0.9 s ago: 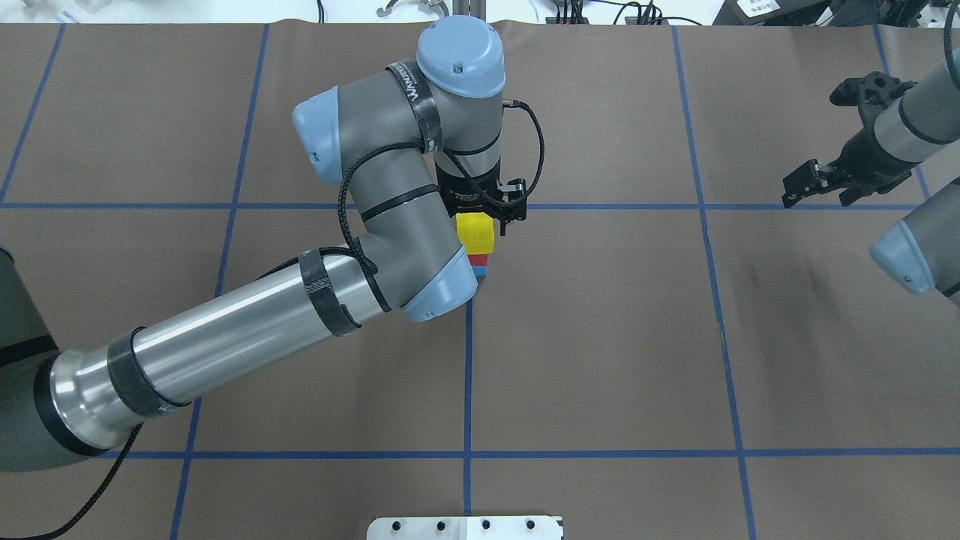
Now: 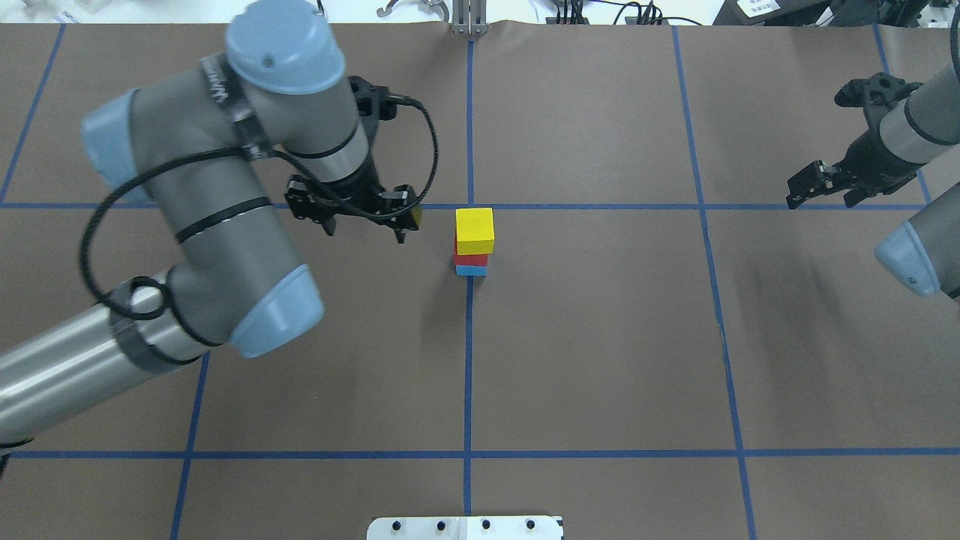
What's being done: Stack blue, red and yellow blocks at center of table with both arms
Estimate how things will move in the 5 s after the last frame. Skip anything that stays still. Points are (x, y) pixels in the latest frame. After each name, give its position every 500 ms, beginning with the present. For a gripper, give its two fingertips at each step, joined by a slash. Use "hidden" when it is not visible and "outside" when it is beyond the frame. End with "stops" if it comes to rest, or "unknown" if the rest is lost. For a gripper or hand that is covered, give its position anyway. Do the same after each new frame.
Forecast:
robot's left gripper: (331, 228)/(394, 236) (87, 197)/(149, 219) outside outside outside outside outside outside outside outside outside
robot's right gripper: (791, 204)/(845, 202) (823, 199)/(877, 198) (914, 180)/outside (954, 168)/outside outside outside outside outside outside stops

